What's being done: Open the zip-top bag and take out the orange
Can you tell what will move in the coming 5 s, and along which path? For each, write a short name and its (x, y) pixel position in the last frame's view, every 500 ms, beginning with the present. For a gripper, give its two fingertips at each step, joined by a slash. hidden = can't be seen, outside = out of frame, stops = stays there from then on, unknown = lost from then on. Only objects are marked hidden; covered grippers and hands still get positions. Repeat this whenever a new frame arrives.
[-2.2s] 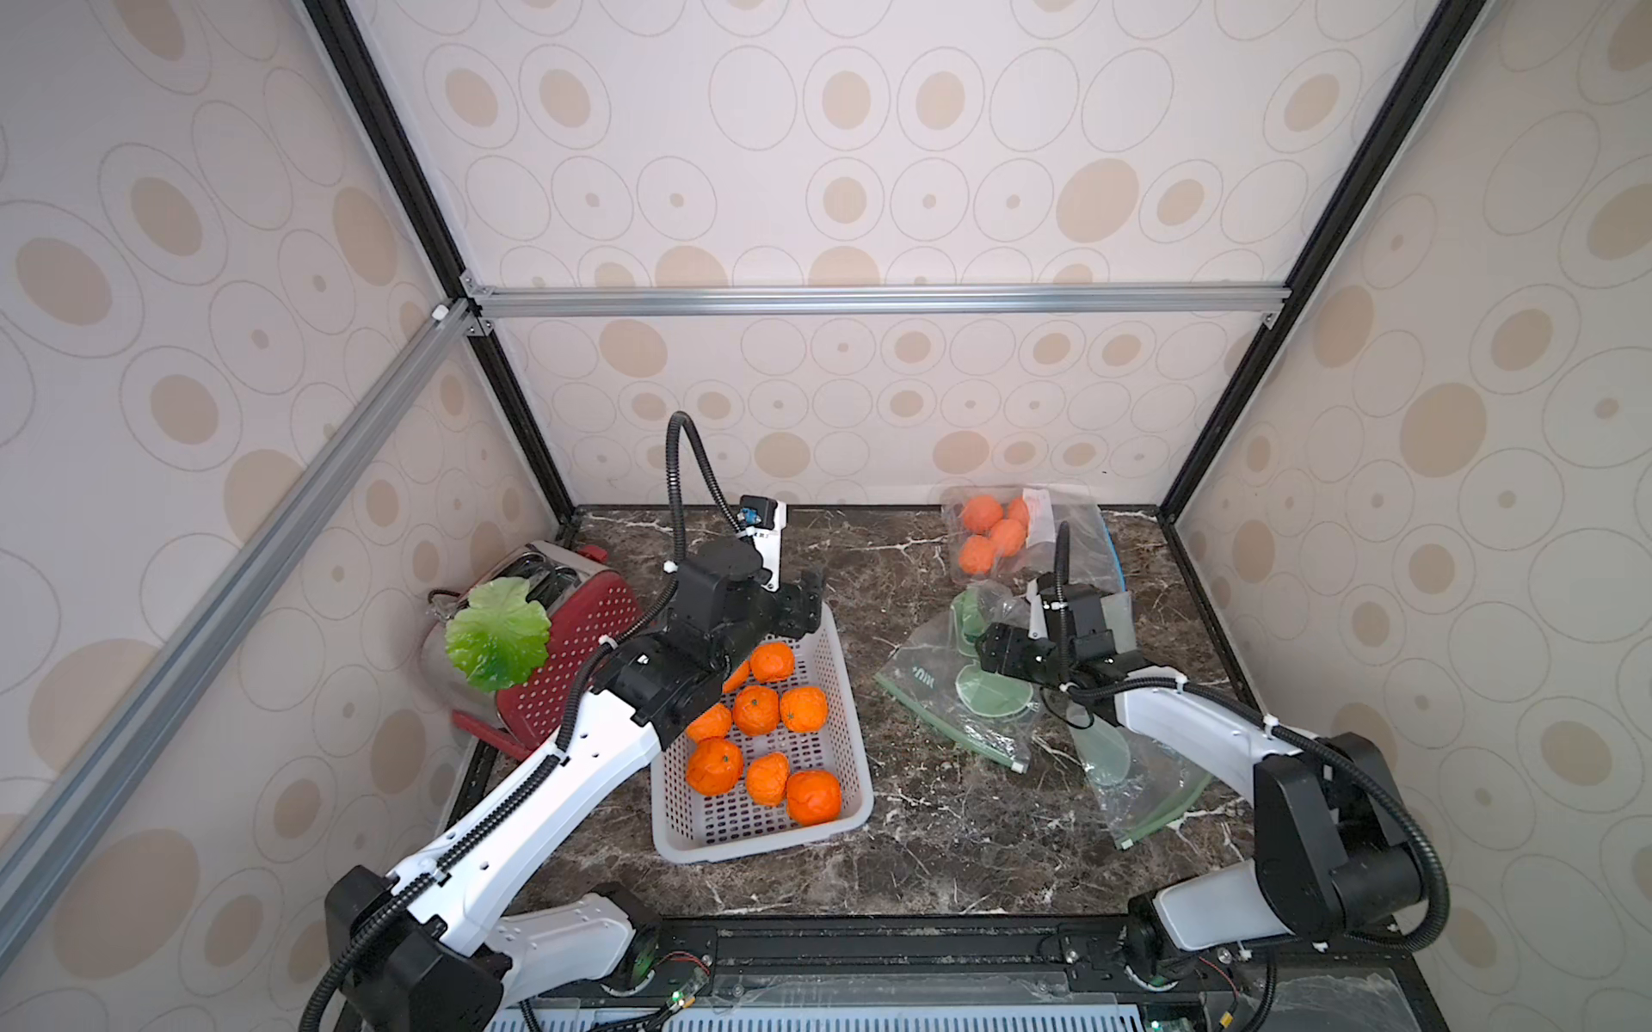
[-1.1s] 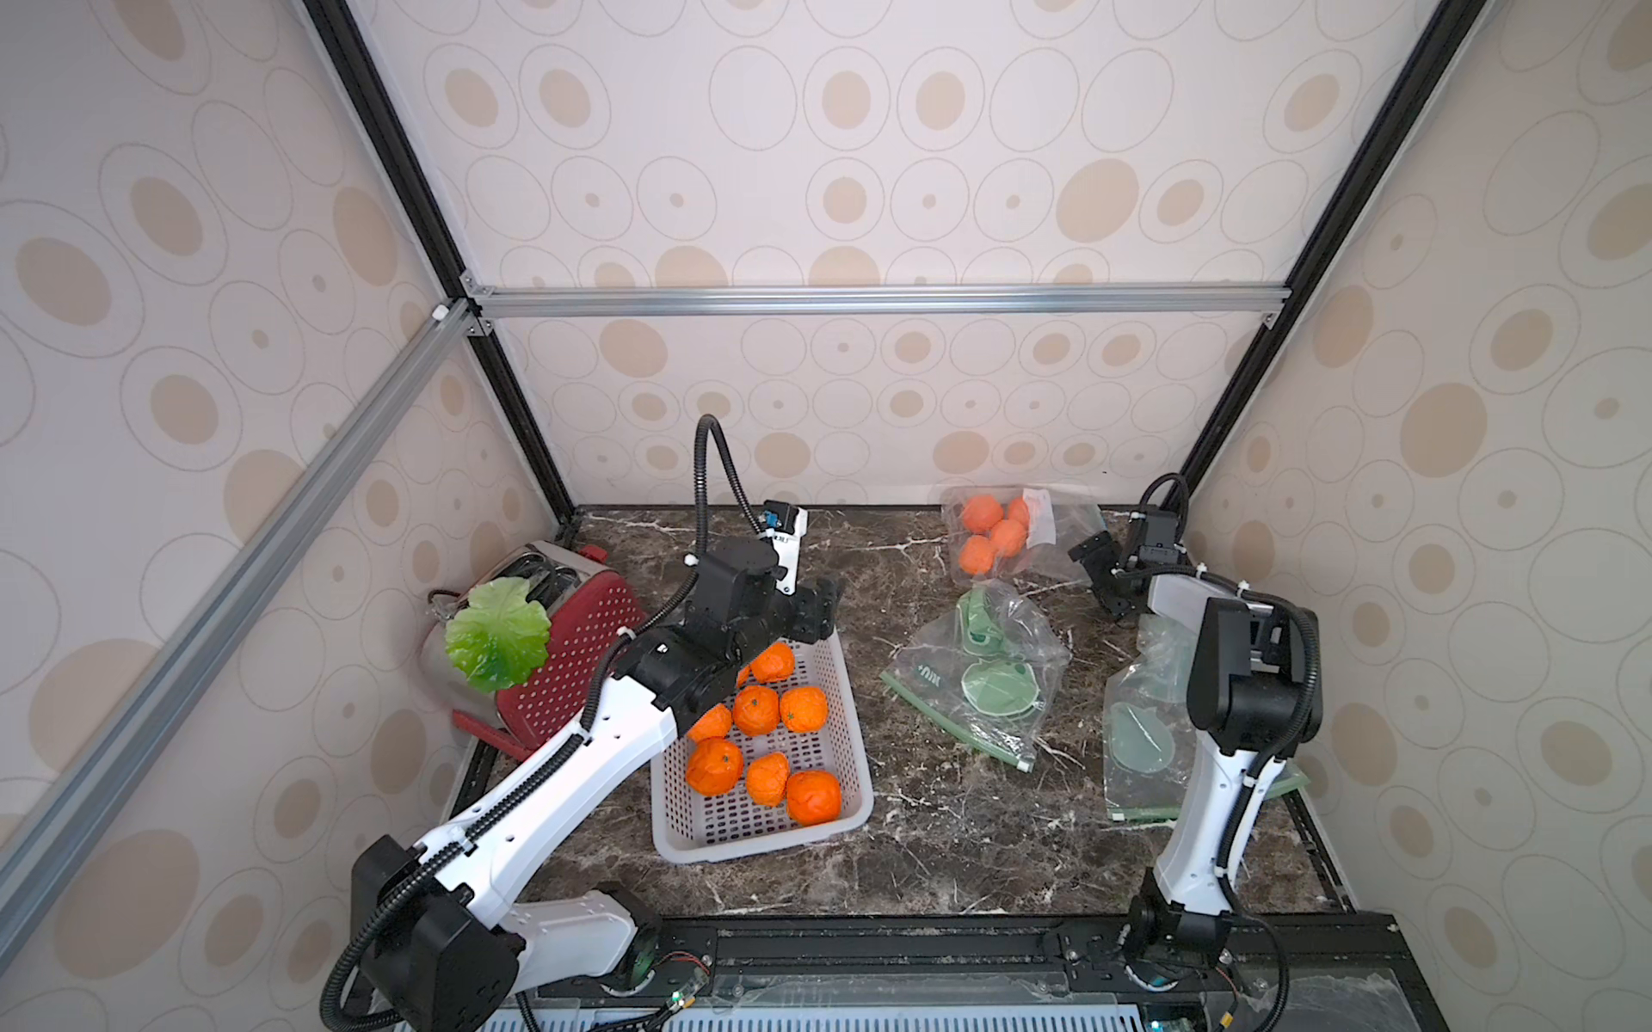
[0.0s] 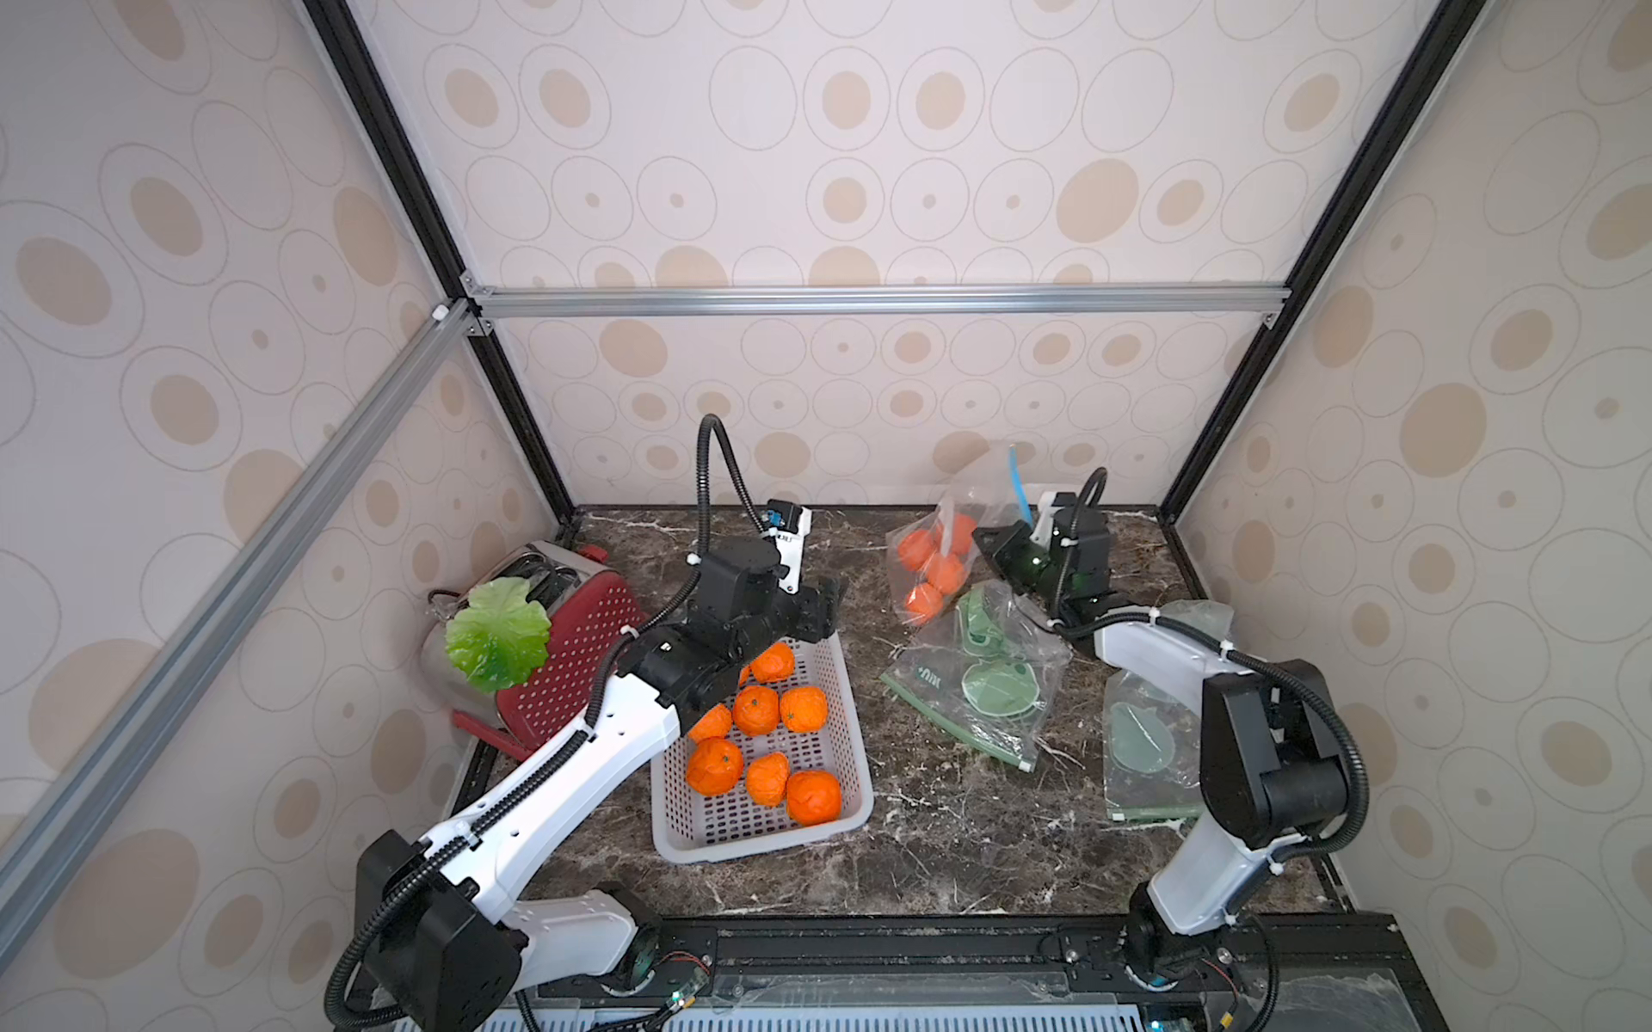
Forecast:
clear blue-zip bag of oranges: (955, 537) (928, 618) (945, 659) (950, 660) (950, 660) (950, 660) (953, 658) (956, 703) (965, 743) (971, 758) (979, 765)
clear bag with green cartoon print: (976, 673) (999, 681) (1022, 682) (1025, 684) (1025, 684) (1025, 684) (1025, 684) (1045, 700) (1066, 722) stops
clear bag with pale green print: (1164, 740) (1164, 740) (1164, 740) (1167, 740) (1174, 740) (1174, 740) (1174, 740) (1186, 748) (1205, 761) stops
robot's left gripper: (796, 570)/(843, 579) (808, 582)/(853, 592) (855, 587)/(893, 599) (922, 581)/(948, 596) (929, 593)/(952, 610) (930, 599)/(952, 616) (934, 585)/(955, 605) (950, 571)/(968, 608) (969, 598)/(959, 649) (978, 601)/(966, 648) (983, 604)/(973, 648)
robot's right gripper: (982, 525)/(982, 525) (971, 622)/(971, 622) (991, 690)/(1038, 686) (1021, 615)/(1064, 627) (1011, 620)/(1043, 635) (1012, 618)/(1045, 636) (1006, 602)/(1006, 602) (992, 677)/(992, 677) (986, 717)/(986, 717) (1032, 712)/(1077, 706) (1070, 704)/(1099, 732)

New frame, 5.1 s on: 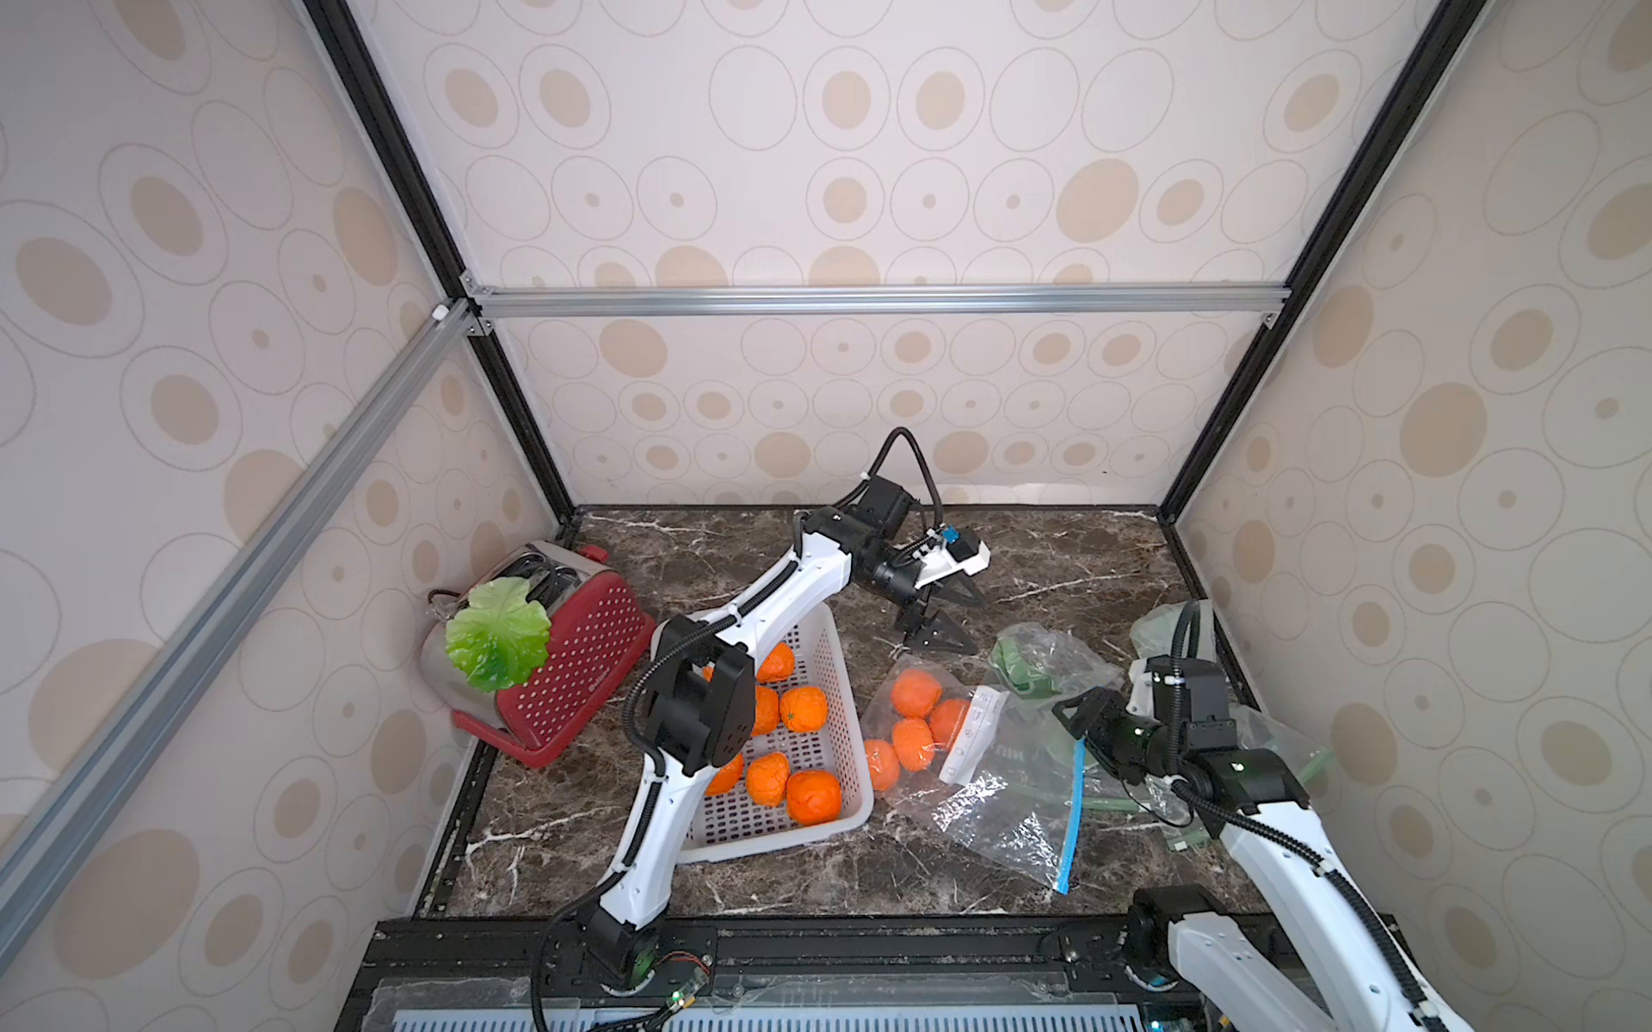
clear blue-zip bag of oranges: (981, 766) (1029, 700) (1048, 671) (1019, 694) (1007, 703) stops
robot's left gripper: (985, 606)/(976, 650) (991, 604)/(984, 645) (961, 532)/(957, 591) (986, 572)/(976, 613) (991, 608)/(984, 641) (971, 615)/(963, 658) (991, 603)/(992, 635) (995, 610)/(996, 635) (992, 627)/(992, 628) stops
robot's right gripper: (1063, 703)/(1086, 726) (1064, 639)/(1064, 639) (1022, 587)/(1022, 587) (994, 640)/(994, 640) (997, 640)/(997, 640) (997, 642)/(997, 642) (995, 643)/(995, 643) (995, 643)/(995, 643) (993, 650)/(997, 632) stops

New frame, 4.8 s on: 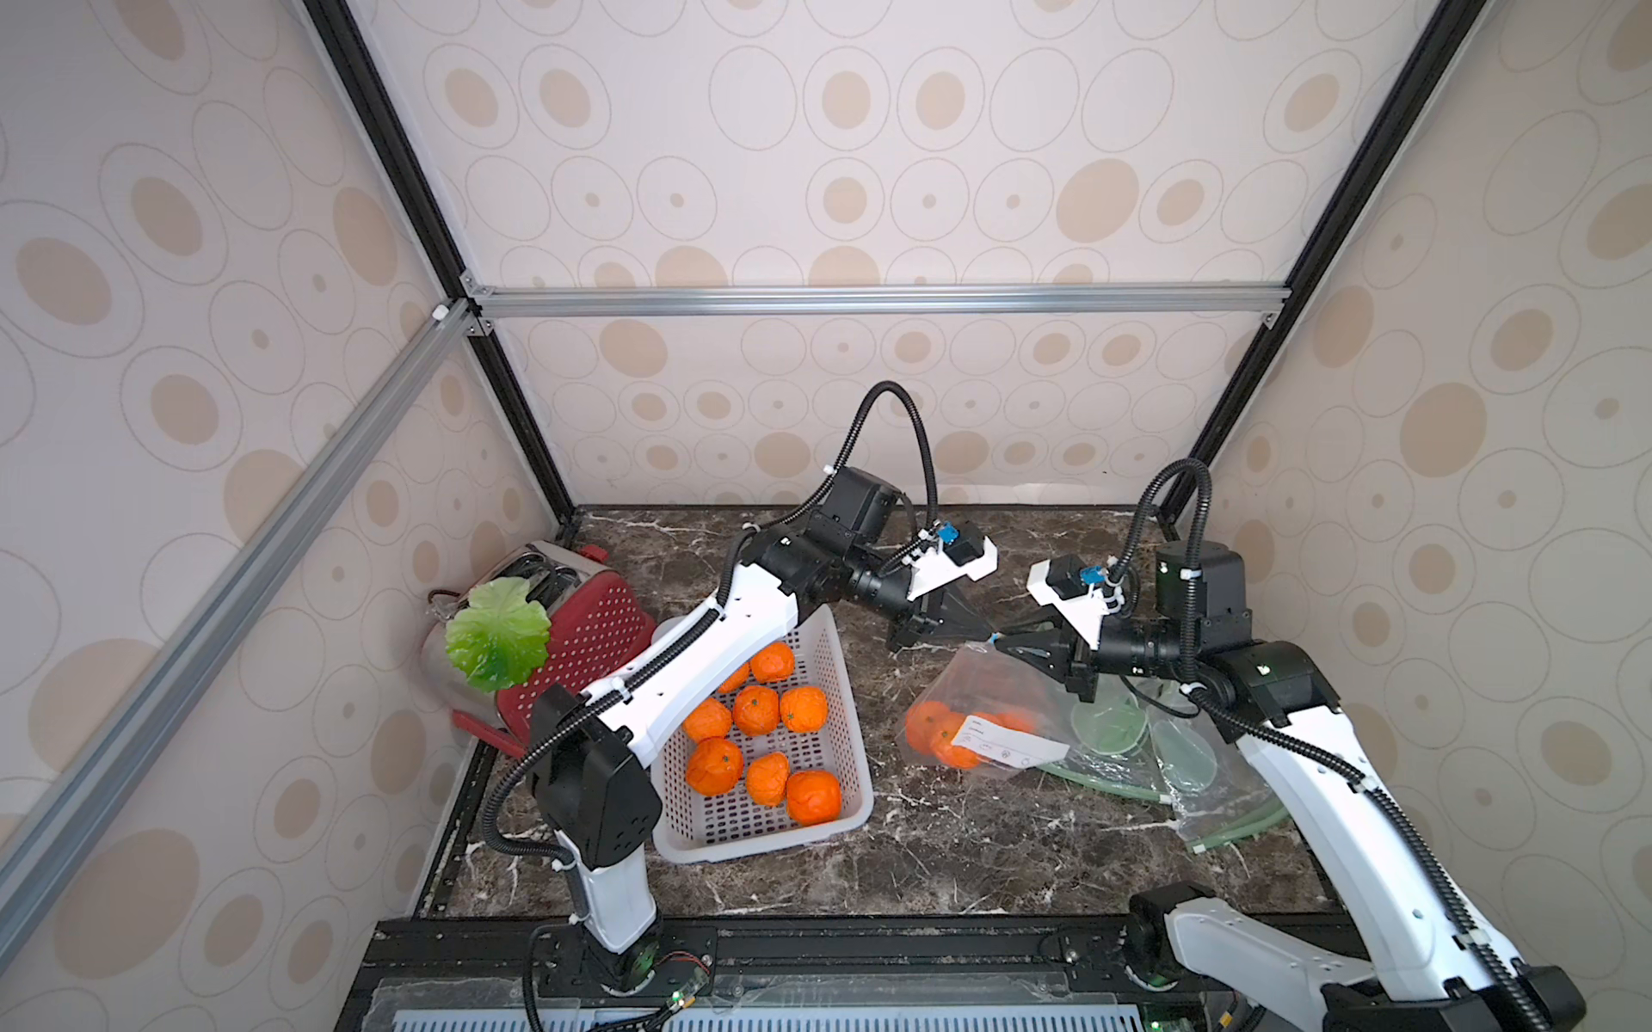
clear blue-zip bag of oranges: (996, 709) (996, 709) (1003, 704) (1012, 697) (1012, 699) (1014, 697) (999, 667) (987, 673) (980, 703) (977, 728) (981, 739)
robot's left gripper: (989, 634)/(989, 636) (987, 637)/(987, 639) (984, 606)/(984, 608) (966, 577)/(966, 579) (959, 566)/(959, 567) (954, 563)/(954, 564) (947, 553)/(947, 554) (903, 482)/(904, 483) (932, 617)/(937, 628) (925, 611)/(939, 654) (950, 758)/(953, 823)
robot's right gripper: (993, 639)/(996, 627) (989, 638)/(989, 638) (1003, 625)/(1004, 623) (1047, 651)/(1048, 649) (1099, 694)/(1101, 691) (1127, 725)/(1128, 723) (1117, 715)/(1119, 713) (1042, 571)/(1043, 569) (1050, 631)/(1084, 601) (1036, 735)/(1059, 720) (1066, 708)/(1099, 707)

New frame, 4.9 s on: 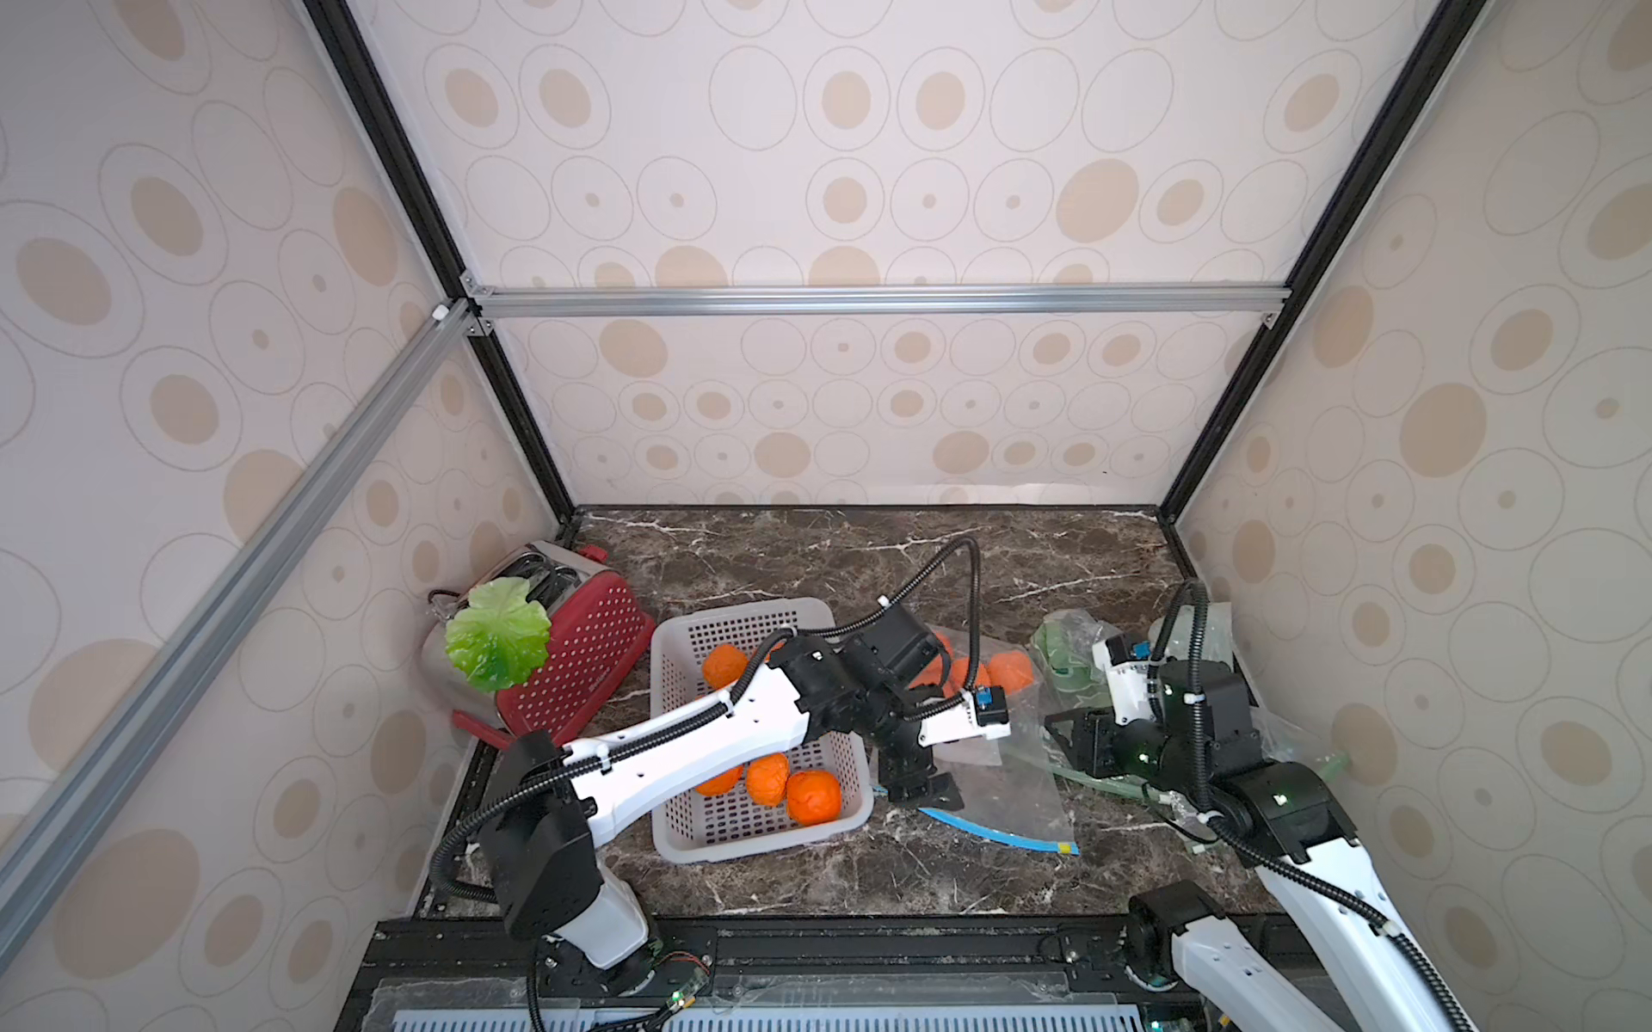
robot's left gripper: (953, 739)/(959, 802) (945, 775)/(945, 831) (936, 767)/(936, 805) (926, 786)/(926, 810) (919, 805)/(919, 807) (961, 743)/(962, 745) (983, 711)/(984, 713) (953, 740)/(968, 792) (959, 783)/(963, 829) stops
robot's right gripper: (1050, 716)/(1081, 713) (1082, 704)/(1119, 704) (1087, 703)/(1125, 703) (1088, 706)/(1126, 706) (1089, 705)/(1127, 705) (1101, 708)/(1136, 706) (1023, 733)/(1035, 731) (1040, 727)/(1068, 732) (1066, 720)/(1098, 727) stops

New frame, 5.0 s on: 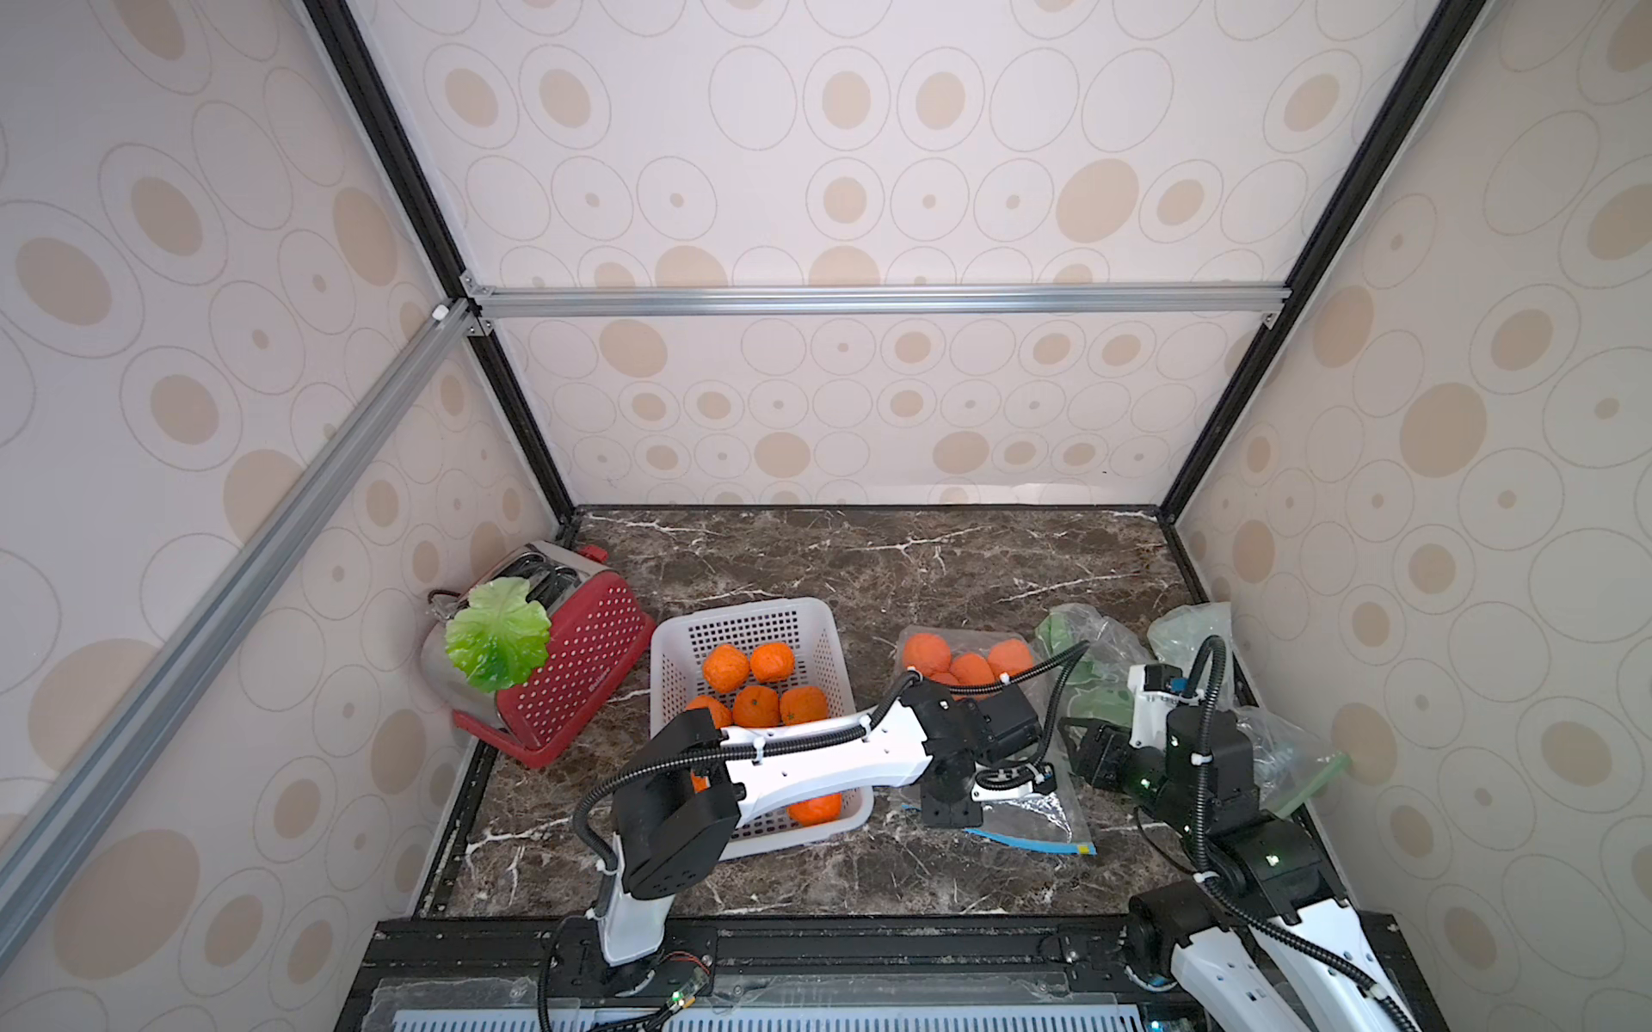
clear blue-zip bag of oranges: (989, 740) (986, 743) (986, 743) (991, 726) (1006, 694) (1017, 676) stops
robot's left gripper: (954, 783)/(957, 821) (942, 798)/(944, 828) (943, 813)/(944, 826) (950, 800)/(950, 801) (964, 701)/(965, 703) (995, 692)/(996, 693) (1008, 691)/(1009, 693) (1011, 694)/(1011, 695) (1012, 706)/(1013, 708) stops
robot's right gripper: (1067, 719)/(1099, 726) (1068, 718)/(1099, 725) (1068, 718)/(1100, 724) (1075, 716)/(1108, 722) (1097, 719)/(1126, 711) (1020, 705)/(1043, 705) (1018, 682)/(1040, 690) (1027, 694)/(1050, 698) (1020, 689)/(1034, 695) (1025, 695)/(1035, 697) (1025, 709)/(1032, 709)

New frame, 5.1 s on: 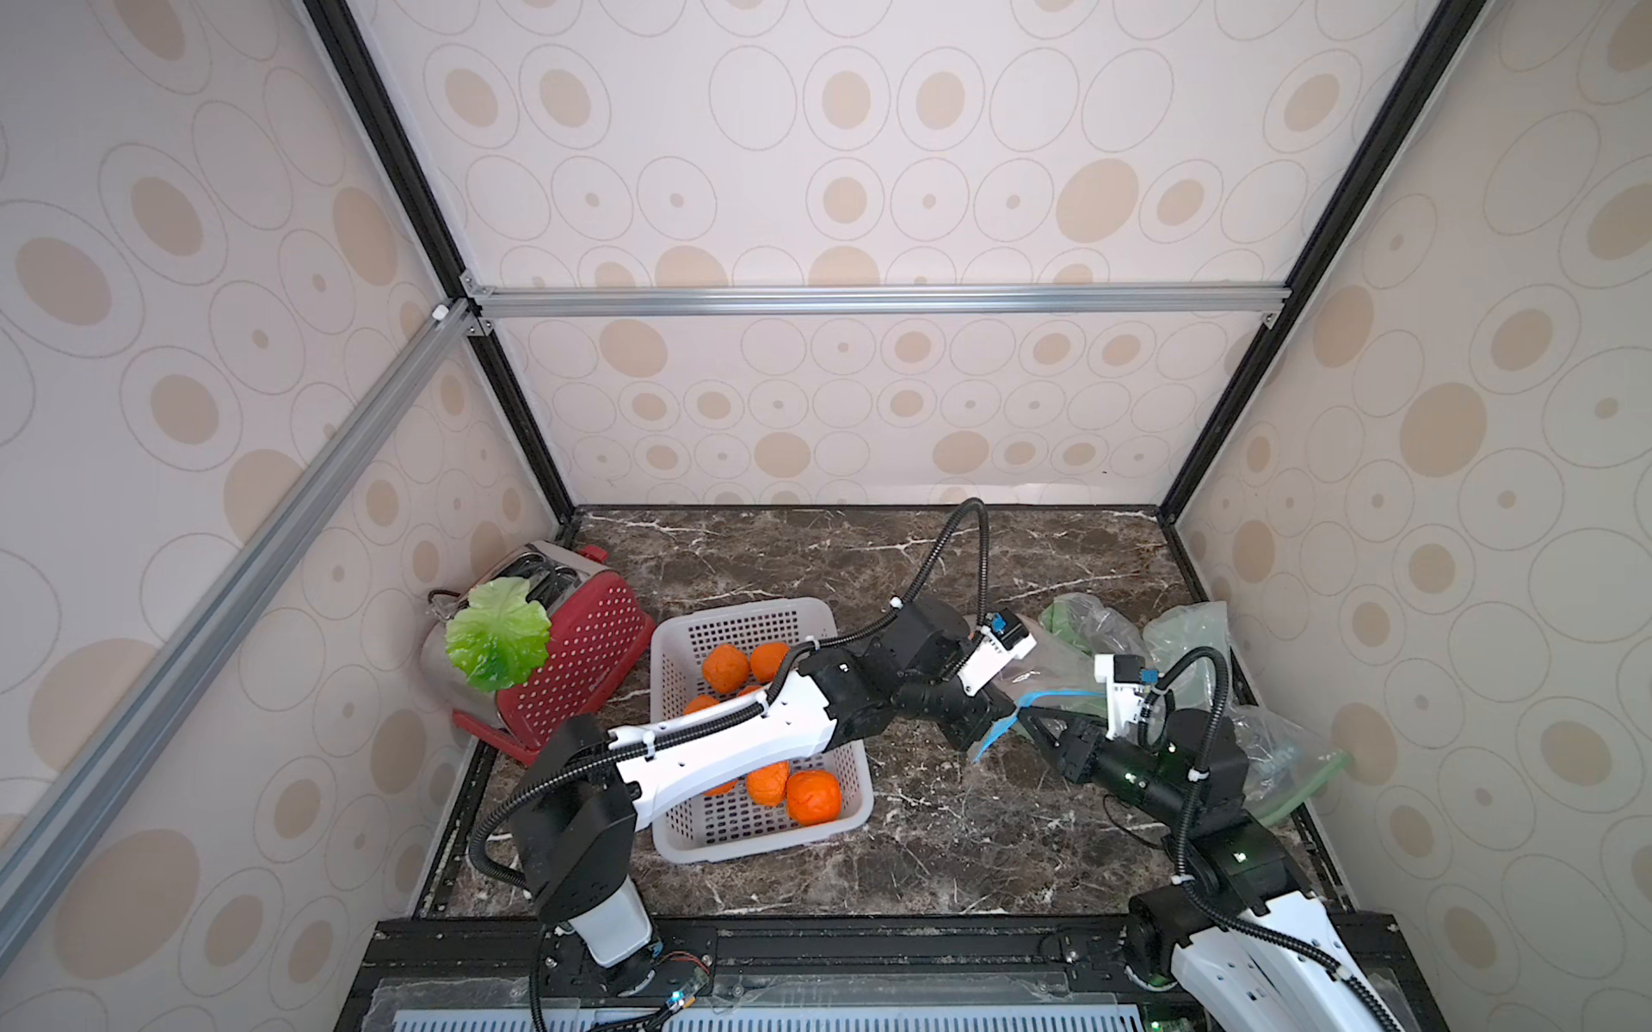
clear blue-zip bag of oranges: (1020, 684) (1020, 684) (1021, 683) (1031, 682) (1036, 692) (1034, 692) (1018, 704) (1010, 713) stops
robot's left gripper: (1012, 709)/(1013, 710) (1013, 705)/(1014, 707) (1012, 705)/(1014, 706) (1005, 692)/(1006, 693) (999, 684)/(1001, 686) (1005, 681)/(1006, 683) (1010, 688)/(1011, 689) (969, 623)/(1018, 668) (924, 592)/(977, 614) (947, 630)/(979, 647) (967, 651)/(968, 652)
robot's right gripper: (1025, 710)/(1031, 710) (1027, 699)/(1037, 702) (1034, 700)/(1034, 700) (1059, 744)/(1059, 744) (1082, 782)/(1085, 787) (1066, 722)/(1077, 726) (1034, 735)/(1049, 741) (1045, 738)/(1062, 746) (1048, 746)/(1068, 755) stops

